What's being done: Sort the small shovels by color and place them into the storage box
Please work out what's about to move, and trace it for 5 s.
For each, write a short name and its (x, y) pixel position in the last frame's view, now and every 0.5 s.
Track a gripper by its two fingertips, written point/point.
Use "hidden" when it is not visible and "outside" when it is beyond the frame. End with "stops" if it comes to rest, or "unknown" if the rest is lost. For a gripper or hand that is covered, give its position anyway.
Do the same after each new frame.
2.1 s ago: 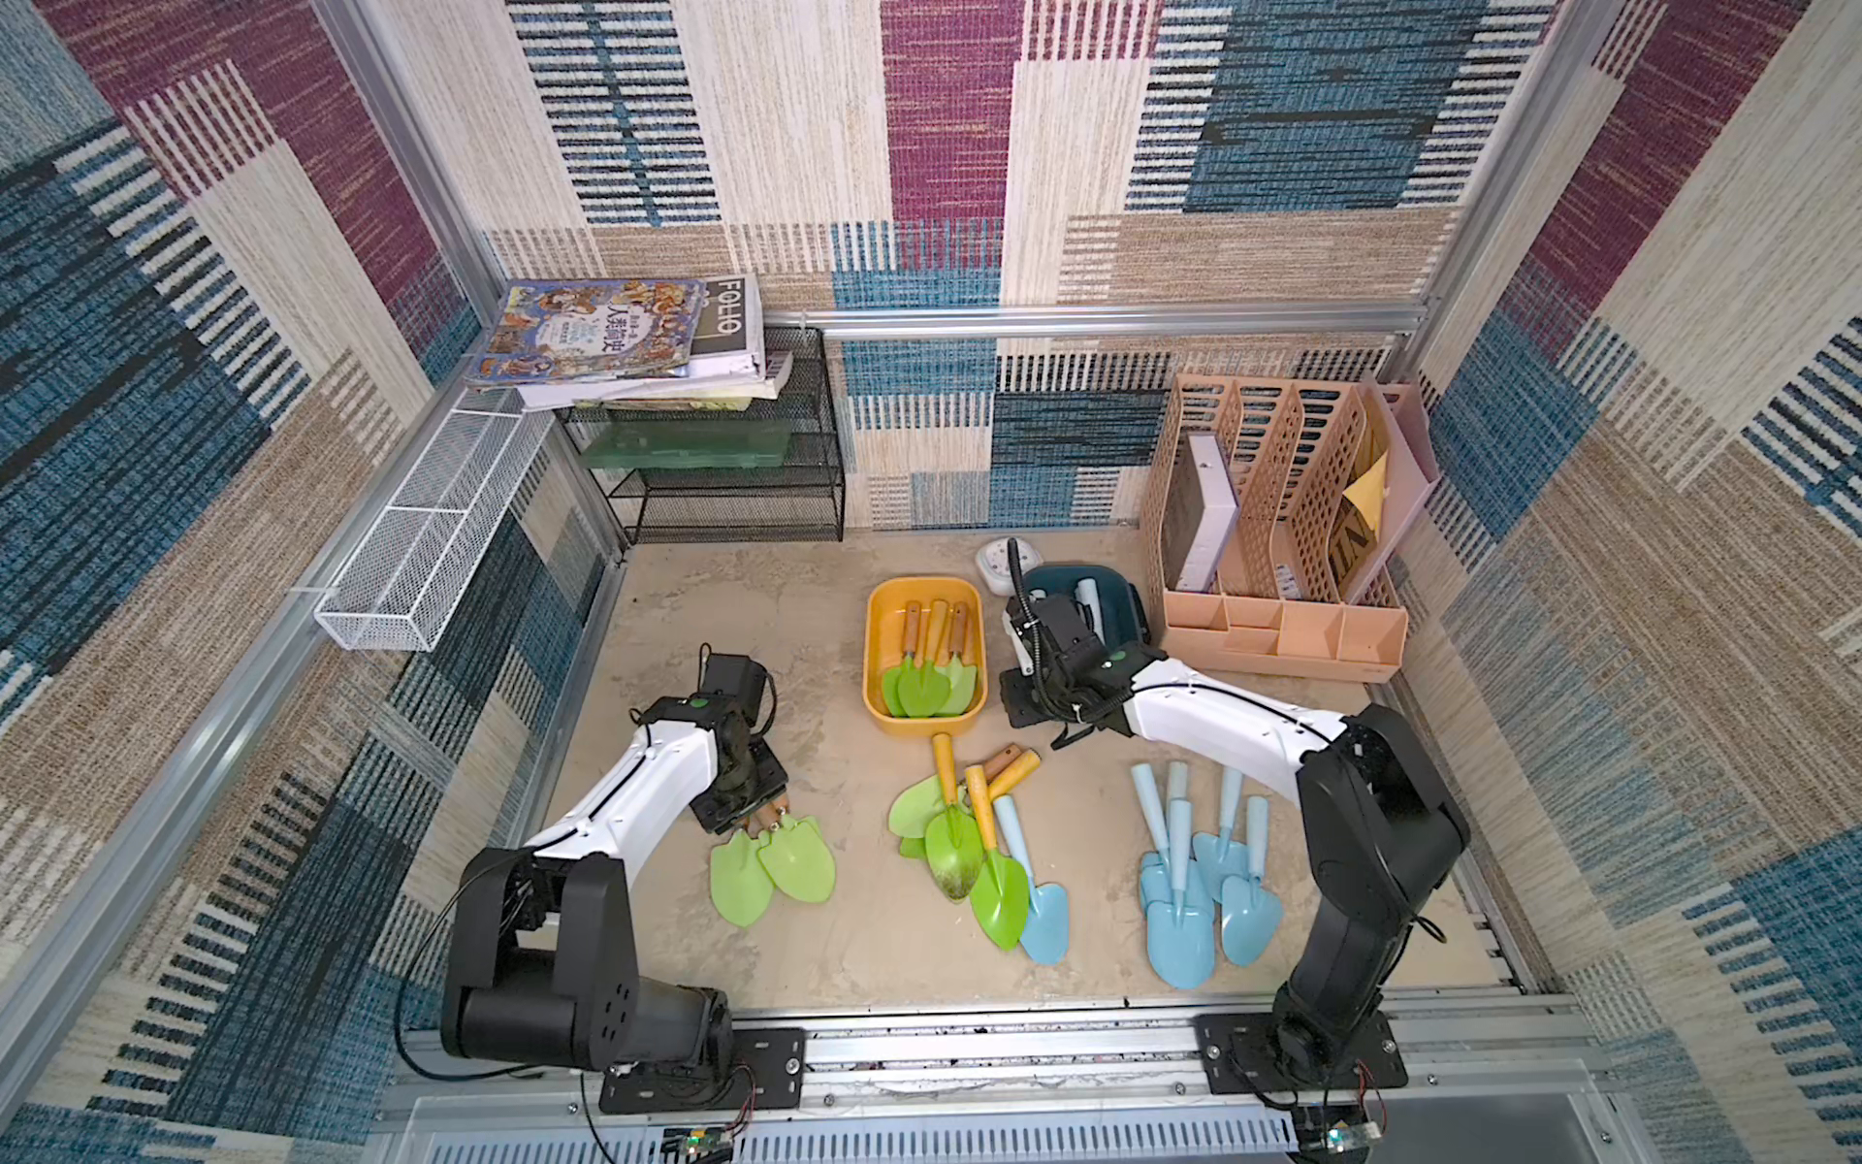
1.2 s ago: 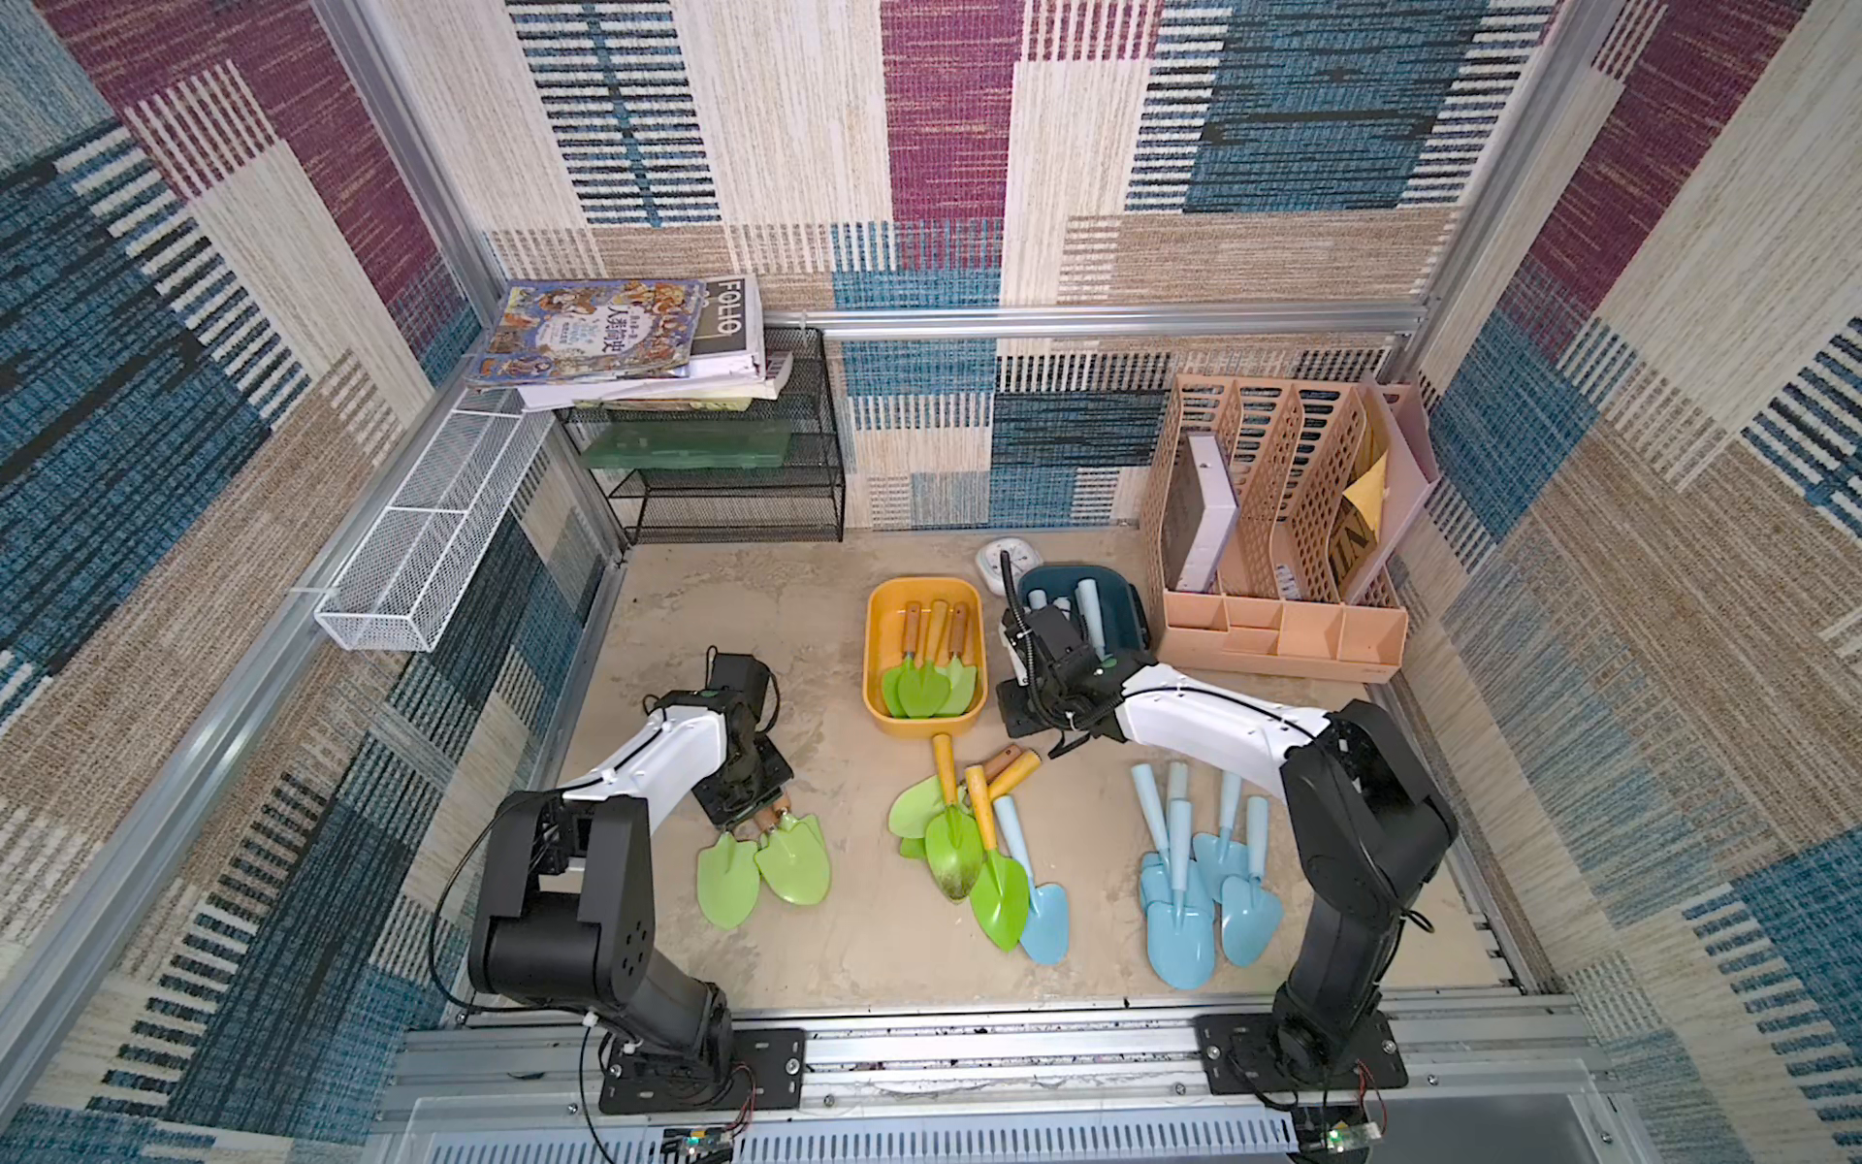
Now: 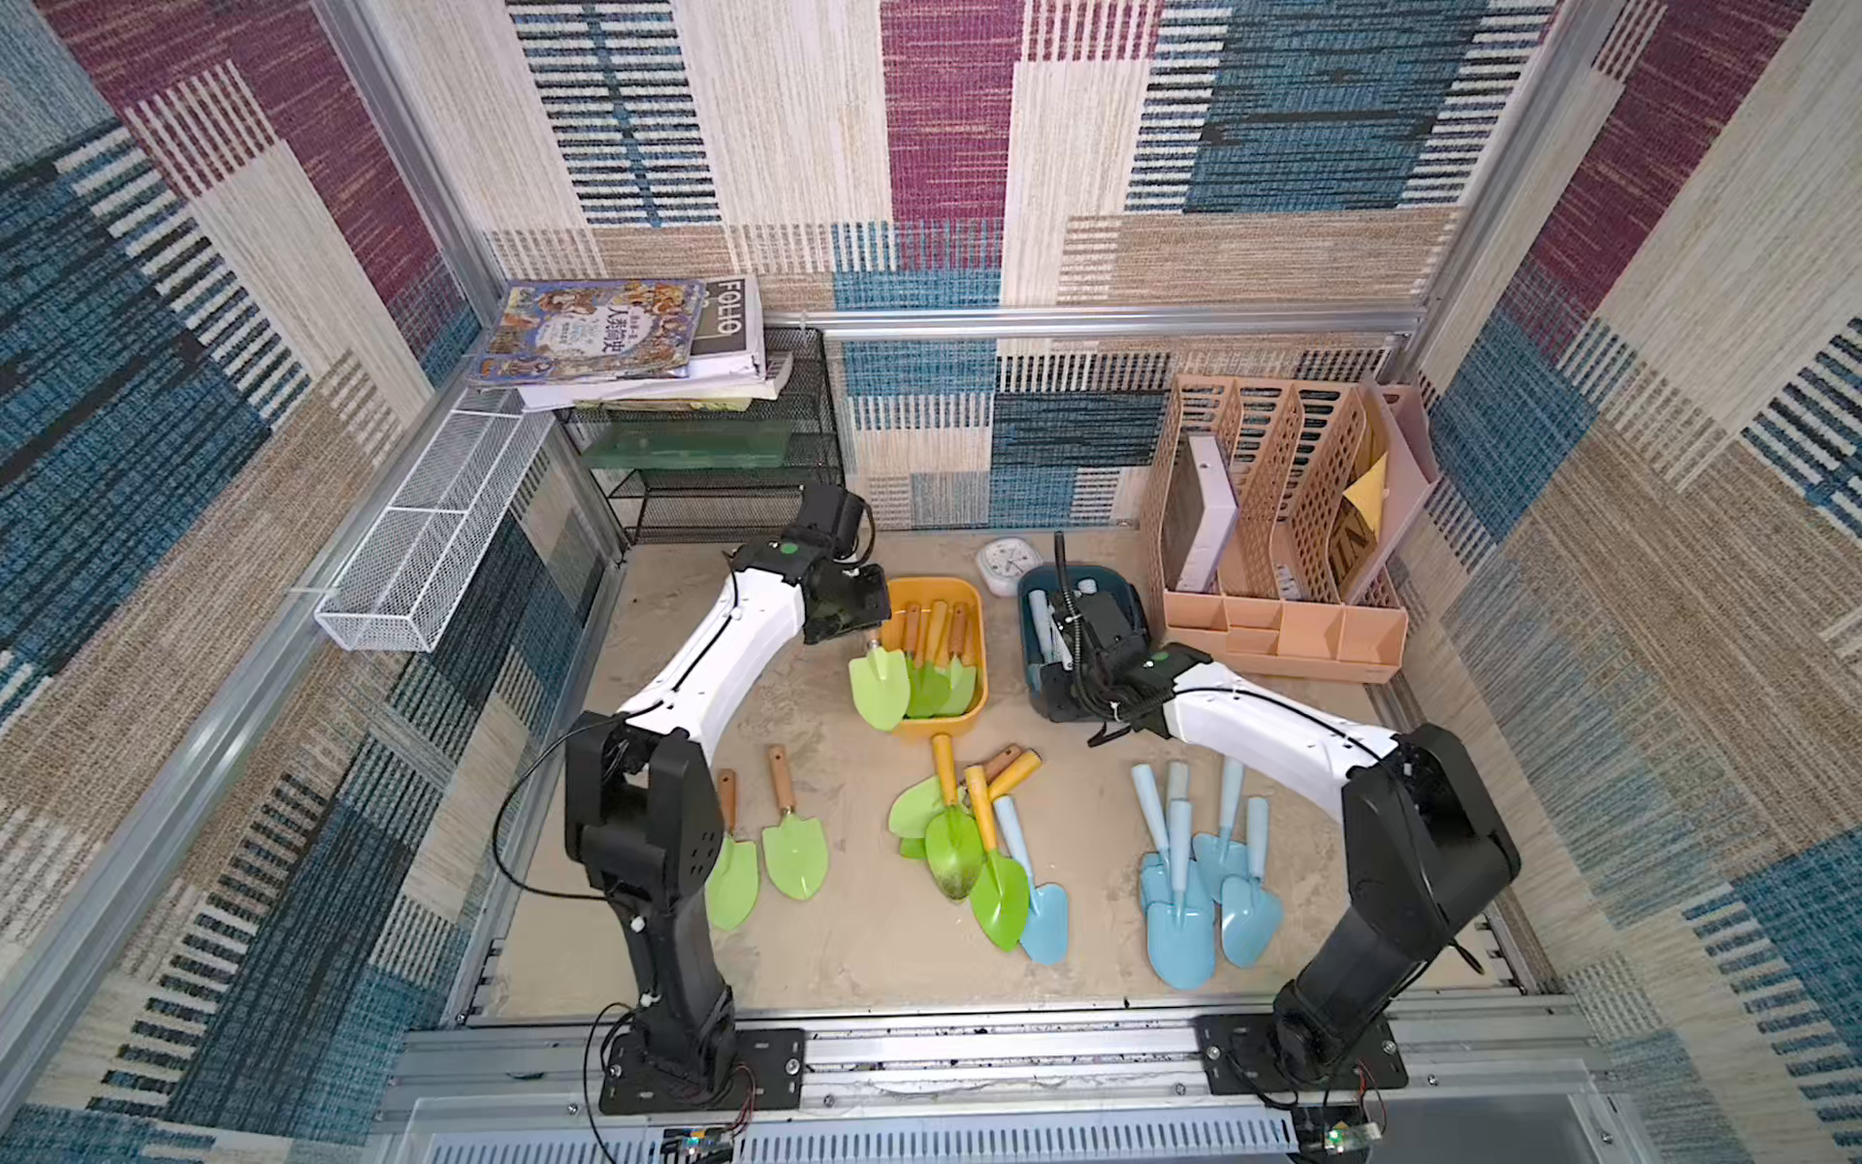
light green shovel with wooden handle: (879, 672) (901, 661) (916, 673) stops
light blue shovel: (1036, 893) (1036, 893) (1036, 893) (1036, 893) (1036, 893) (1034, 893) (1054, 884) (1083, 858) (1120, 742) (1118, 639) (1108, 648)
robot's left gripper: (863, 617)/(876, 613) (906, 598)/(919, 596) (920, 632)/(933, 632) (909, 619)/(937, 617) (874, 696)/(903, 690) (867, 708)/(896, 701) (867, 707)/(897, 701) (870, 702)/(899, 695) stops
robot's right gripper: (1047, 689)/(1073, 684) (1075, 706)/(1101, 702) (1084, 716)/(1111, 713) (1067, 745)/(1098, 738) (1002, 829)/(1031, 812) (1009, 847)/(1038, 832) (1020, 845)/(1037, 837) (1053, 819)/(1069, 814) (1106, 680)/(1122, 679) (1095, 588)/(1110, 588) (1090, 609)/(1104, 608)

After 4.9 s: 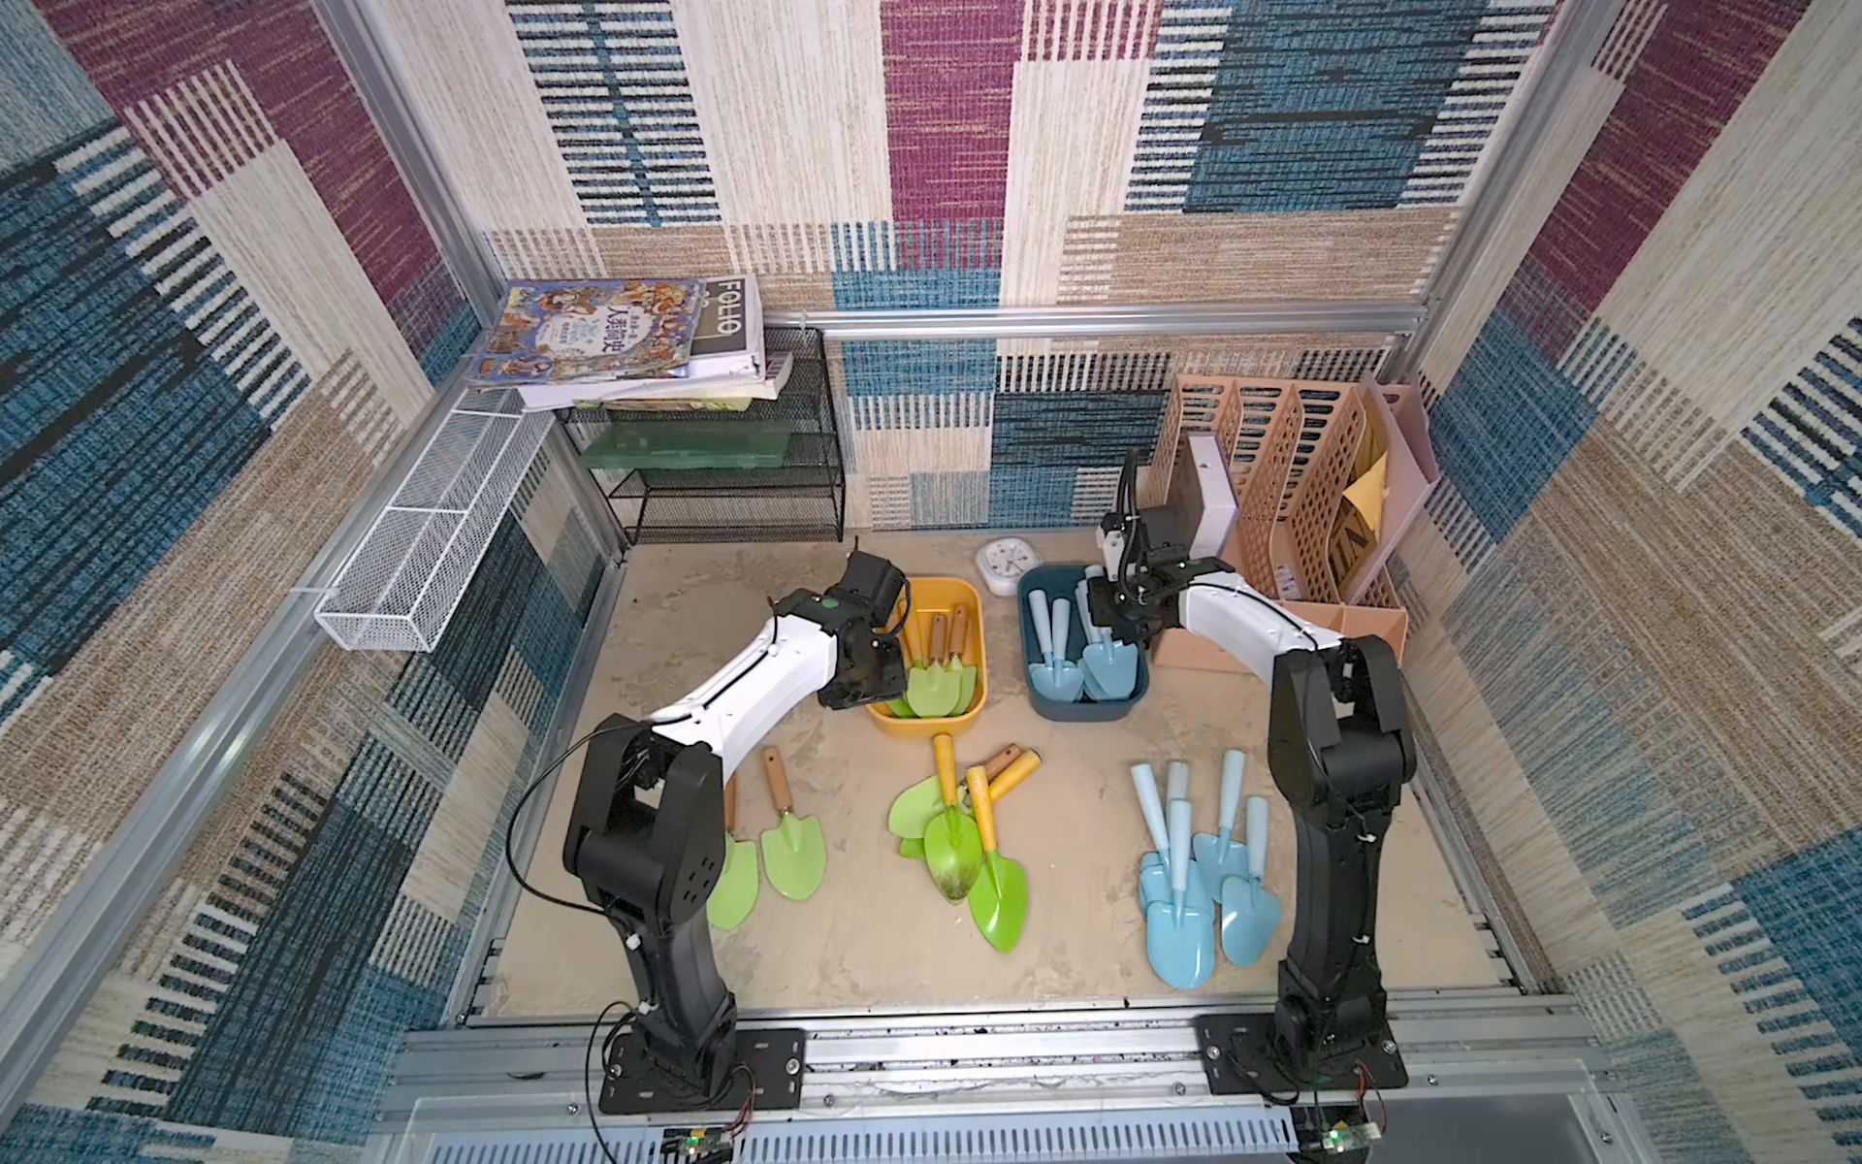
light green shovel with wooden handle: (791, 835) (791, 835) (791, 835) (791, 835) (791, 835) (794, 833) (814, 797) (870, 652) (934, 661) (940, 669) (940, 675)
robot's left gripper: (859, 694)/(889, 688) (853, 699)/(886, 693) (849, 711)/(884, 704) (779, 773)/(815, 762) (767, 800)/(800, 784) (773, 810)/(798, 799) (791, 775)/(805, 770) (860, 611)/(874, 606) (929, 617)/(941, 614) (938, 634)/(952, 633) (927, 615)/(957, 613)
robot's right gripper: (1090, 605)/(1104, 604) (1092, 613)/(1117, 611) (1078, 614)/(1107, 611) (1037, 665)/(1066, 659) (1026, 679)/(1055, 673) (1027, 686)/(1055, 680) (1023, 674)/(1051, 668) (1052, 661)/(1081, 657) (1087, 693)/(1116, 689) (1101, 718)/(1131, 716) (1126, 739)/(1160, 741)

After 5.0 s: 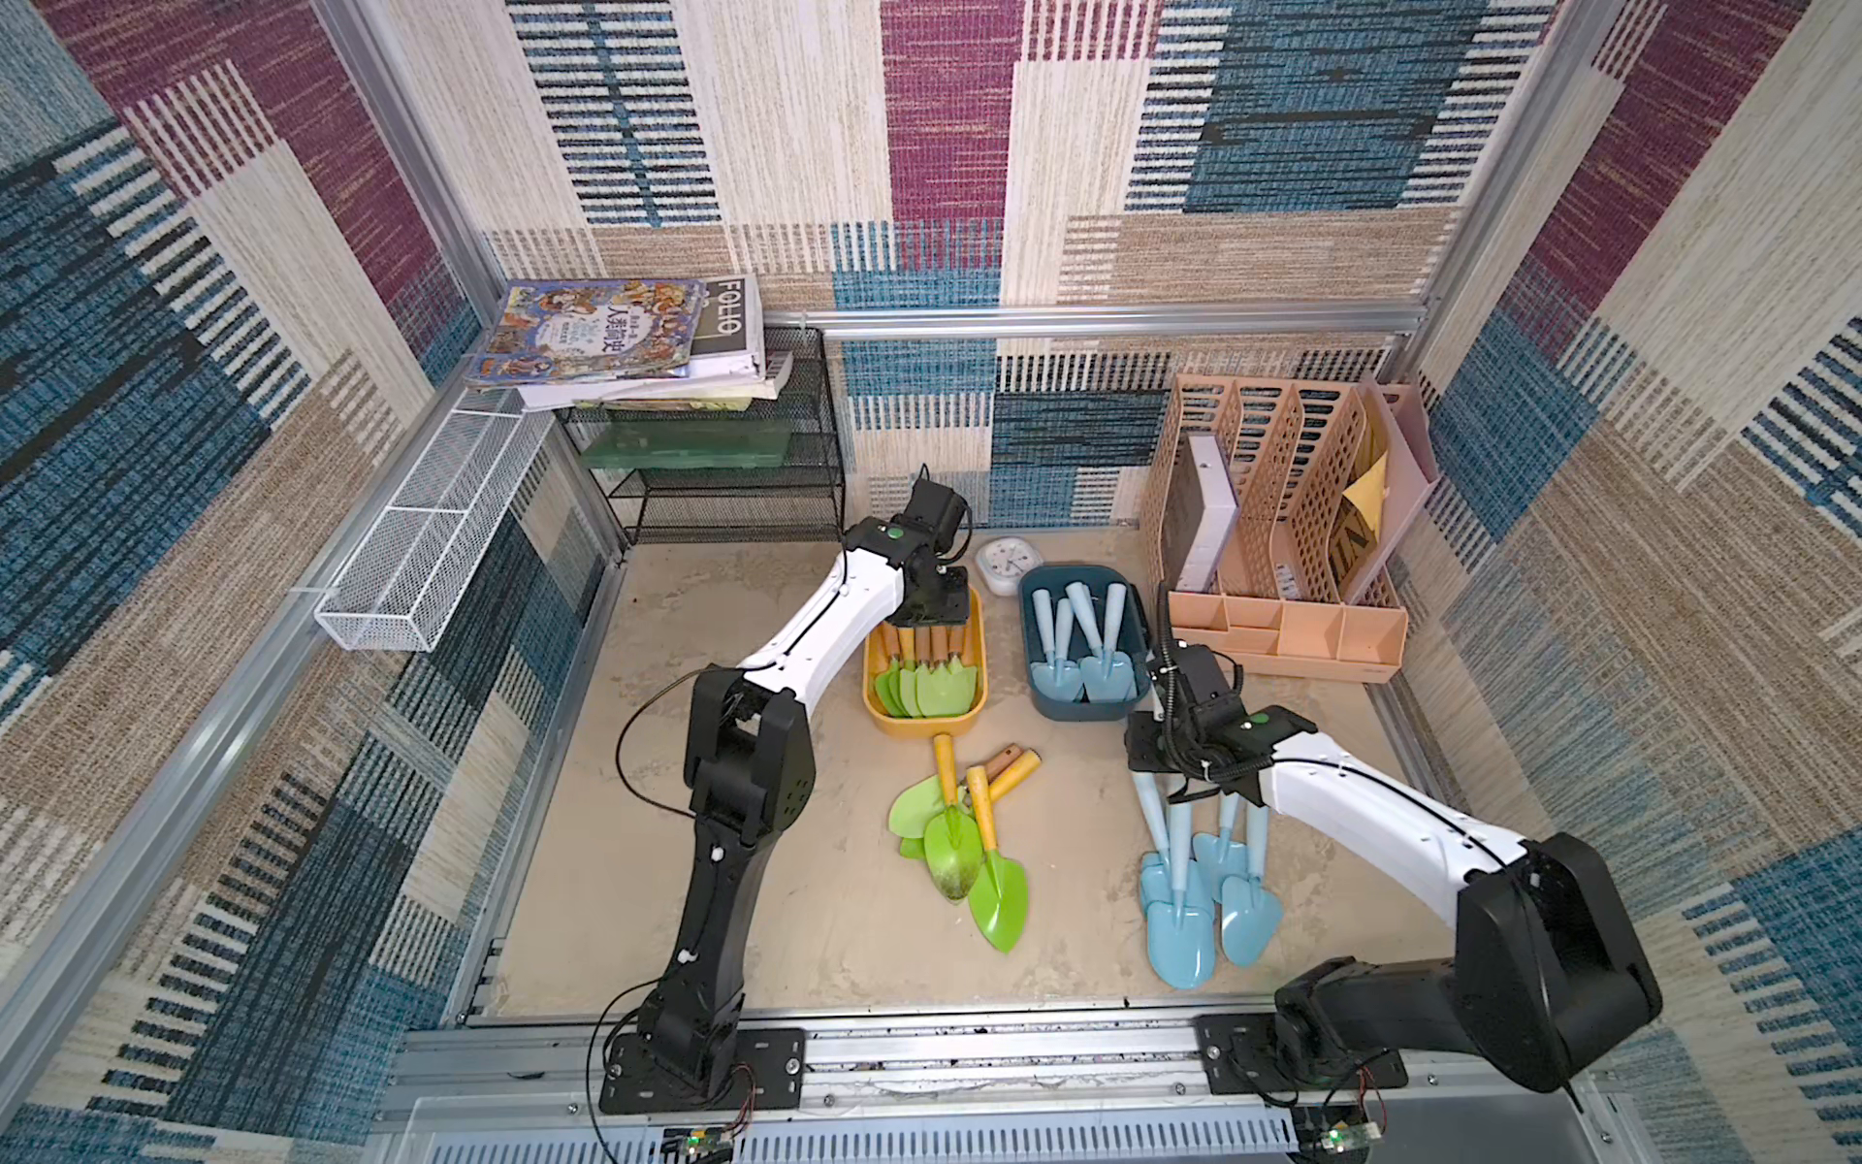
light blue shovel: (1181, 917) (1181, 917) (1184, 917) (1158, 889) (1135, 814) (1123, 721) (1110, 672) (1103, 645) (1106, 652) (1106, 652) hidden
robot's left gripper: (927, 615)/(957, 613) (889, 691)/(920, 688) (889, 697)/(920, 692) (887, 700)/(919, 695) (883, 704)/(914, 700) (874, 700)/(906, 696) (850, 705)/(882, 699) (845, 709)/(877, 702) (824, 718)/(860, 711) (727, 791)/(764, 775) (722, 829)/(753, 815)
robot's right gripper: (1126, 739)/(1160, 741) (1156, 789)/(1189, 796) (1158, 831)/(1187, 839) (1152, 823)/(1169, 828) (1127, 750)/(1144, 754) (1112, 628)/(1128, 631) (1092, 569)/(1107, 570) (1083, 591)/(1098, 592) (1077, 568)/(1106, 568) (1050, 649)/(1080, 647) (1050, 669)/(1080, 667)

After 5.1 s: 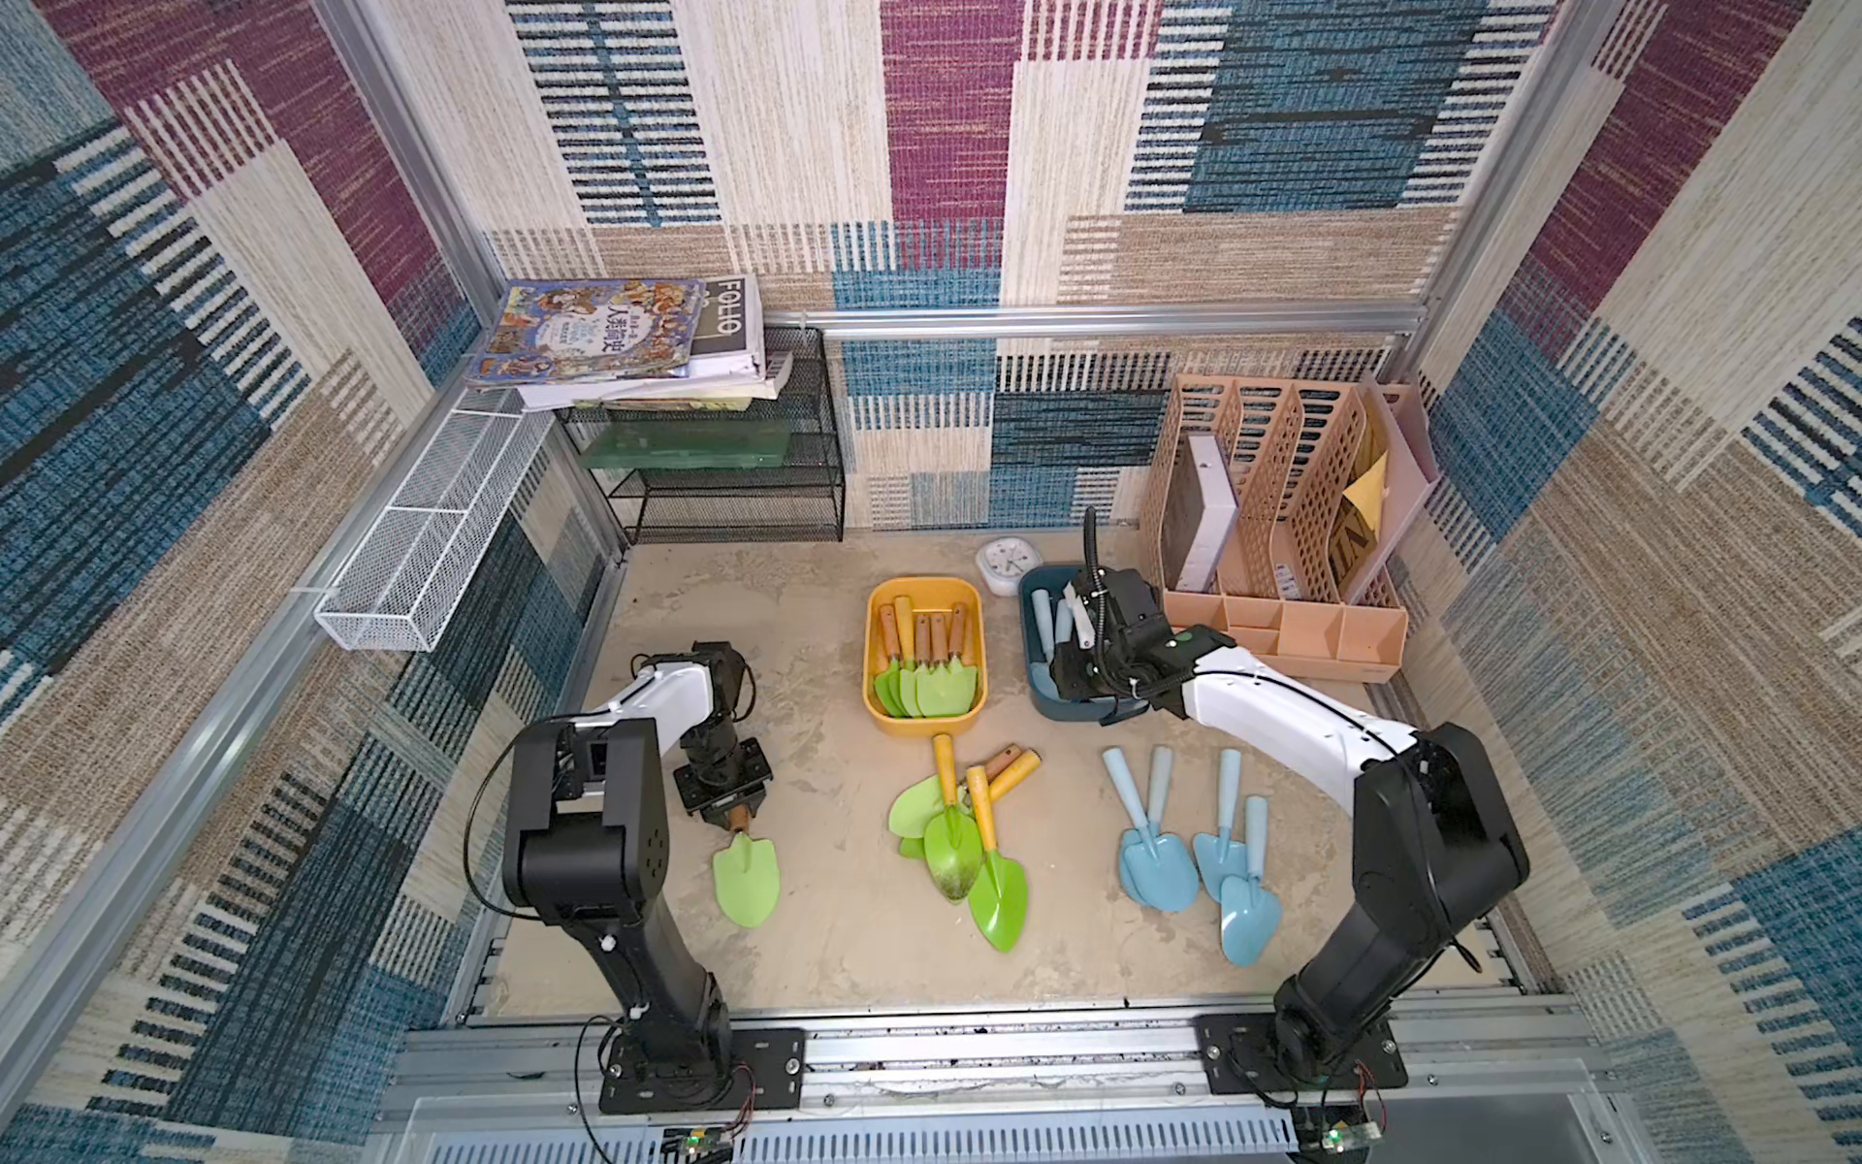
light green shovel with wooden handle: (745, 864) (792, 803) (868, 686) (929, 650) (939, 670) stops
light blue shovel: (1152, 847) (1152, 847) (1152, 847) (1152, 847) (1152, 847) (1152, 847) (1152, 847) (1152, 847) (1152, 847) (1144, 845) (1160, 774)
robot's left gripper: (730, 830)/(752, 820) (765, 772)/(779, 766) (863, 603)/(877, 600) (937, 605)/(950, 603) (943, 638)/(956, 638) (936, 629)/(964, 626) (902, 689)/(932, 684) stops
robot's right gripper: (1052, 671)/(1081, 668) (1050, 665)/(1079, 664) (1064, 663)/(1094, 662) (1110, 685)/(1142, 686) (1124, 698)/(1155, 700) (1131, 703)/(1163, 706) (1111, 754)/(1144, 756) (1107, 776)/(1139, 778) (1112, 796)/(1141, 797) (1120, 805)/(1135, 806) (1140, 750)/(1156, 752)

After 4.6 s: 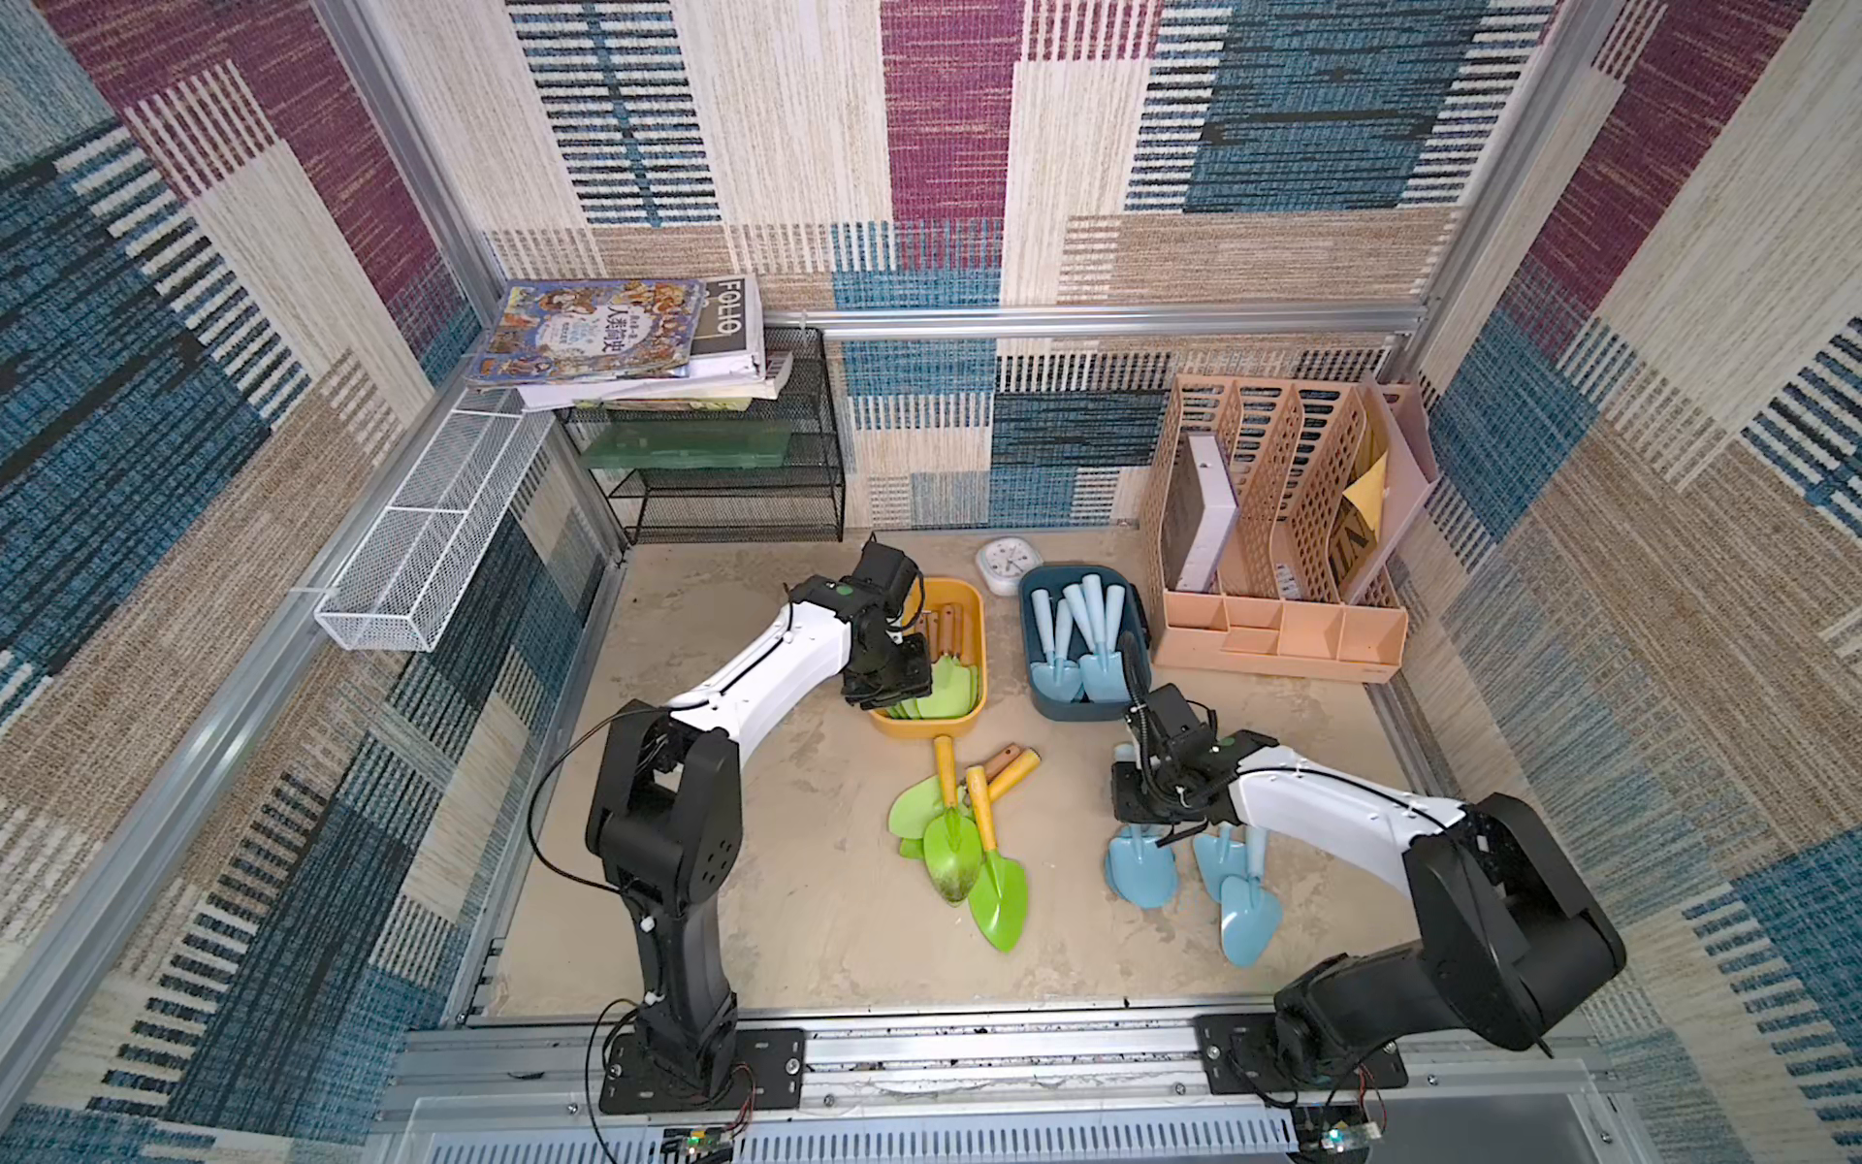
light blue shovel: (1140, 844) (1165, 757) (1128, 659) (1078, 622) (1057, 636) (1051, 640) stops
robot's left gripper: (899, 700)/(929, 692) (899, 702)/(929, 695) (891, 711)/(921, 703) (874, 714)/(906, 707) (870, 719)/(902, 712) (884, 736)/(920, 731) (874, 756)/(911, 751) (853, 765)/(891, 761) (850, 769)/(888, 765) (889, 769)/(929, 769) (962, 781)/(997, 785)
robot's right gripper: (1121, 801)/(1134, 802) (1155, 728)/(1171, 730) (1117, 603)/(1132, 604) (1059, 578)/(1072, 578) (1035, 600)/(1052, 601) (1041, 579)/(1067, 579) (1034, 530)/(1051, 530) (1025, 540)/(1036, 540) (1034, 575)/(1044, 575) (1056, 558)/(1070, 558) (1115, 611)/(1130, 612)

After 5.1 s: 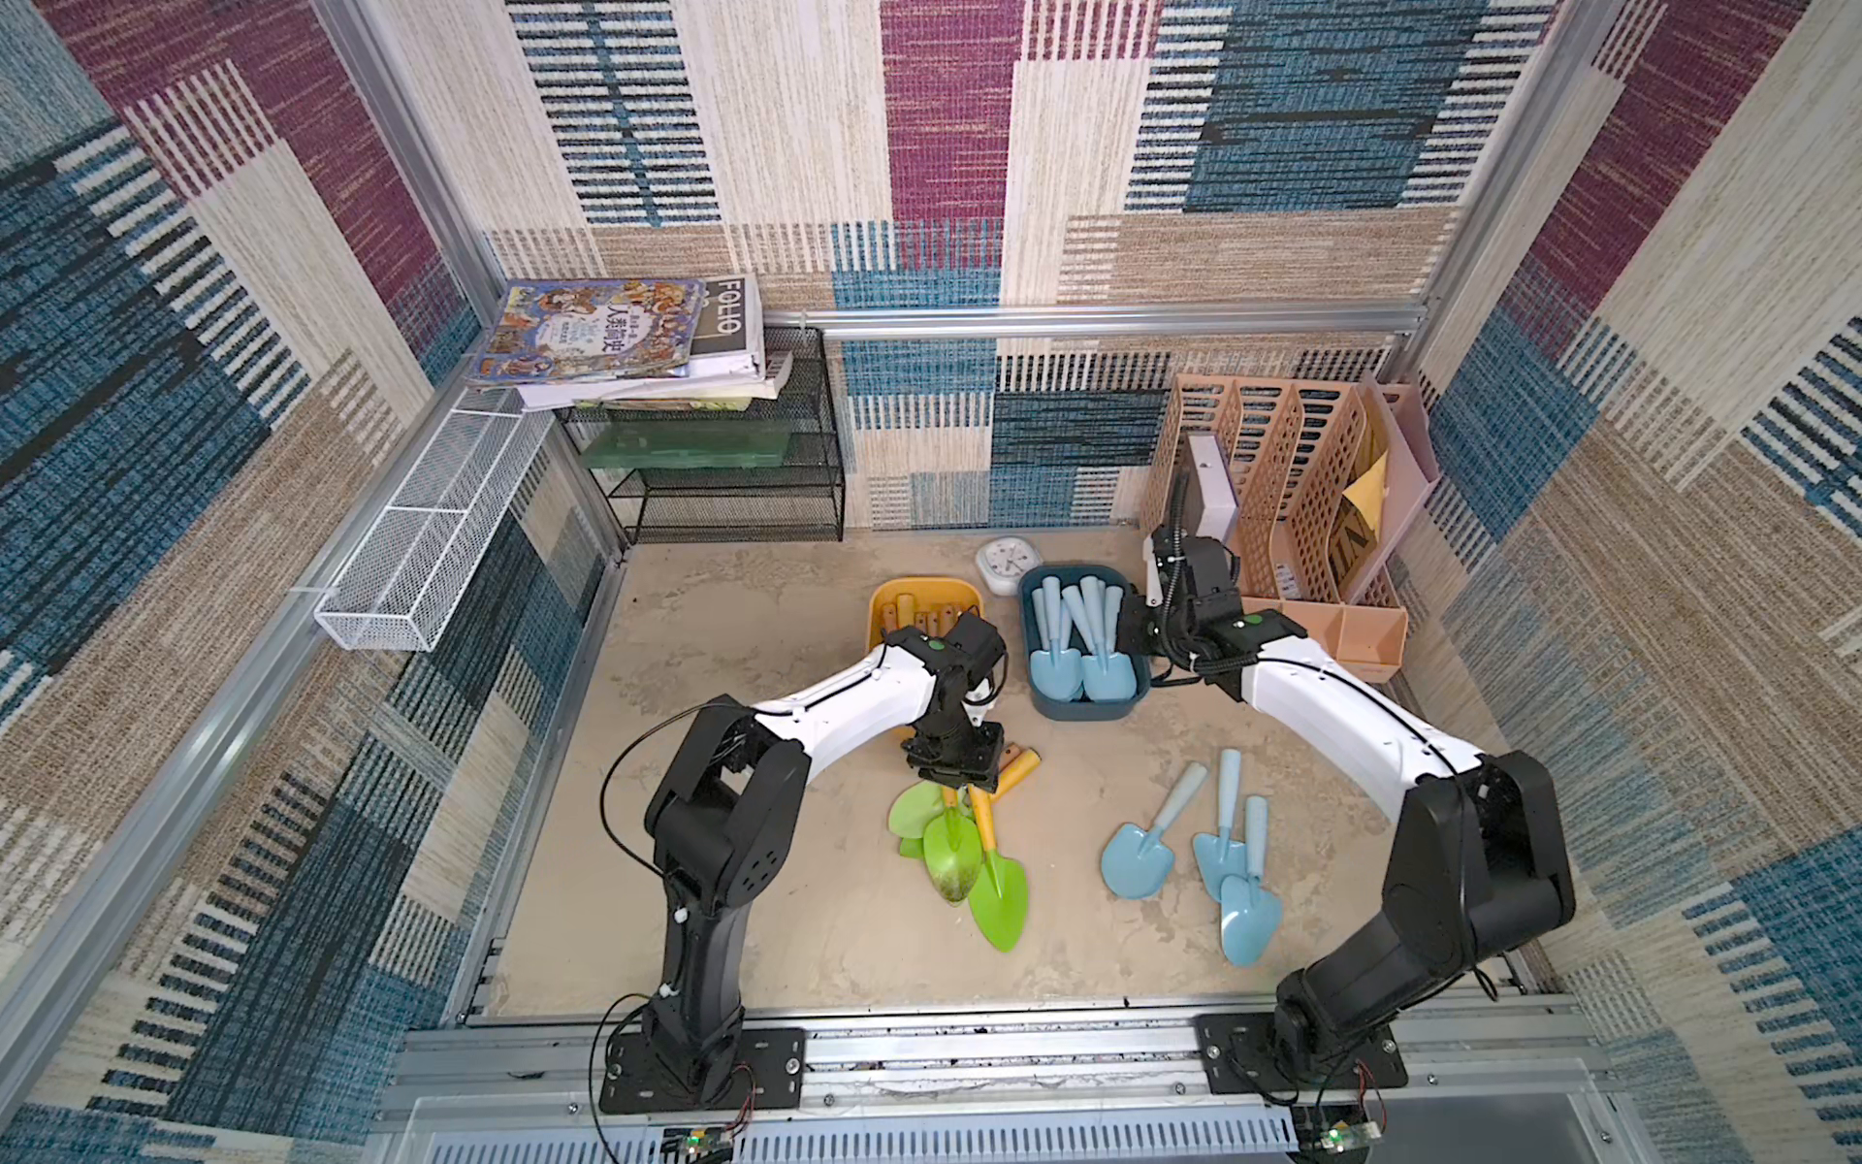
bright green shovel with yellow handle: (995, 873) (995, 873) (976, 876) (1004, 800) (955, 721) (911, 652) (902, 666) stops
robot's left gripper: (963, 786)/(995, 790) (970, 804)/(999, 808) (984, 812)/(997, 813) (1016, 733)/(1032, 735) (945, 603)/(960, 602) (906, 585)/(921, 584) (904, 612)/(918, 612) (899, 595)/(930, 593) (895, 686)/(926, 681) (895, 688)/(925, 683) (895, 701)/(926, 696)
robot's right gripper: (1122, 619)/(1137, 620) (1138, 647)/(1154, 649) (1142, 658)/(1158, 660) (1151, 660)/(1167, 662) (1165, 638)/(1181, 640) (1165, 639)/(1181, 642) (1162, 645)/(1179, 647) (1156, 672)/(1189, 679) (1158, 757)/(1187, 772) (1181, 777)/(1211, 795) (1165, 796)/(1184, 808)

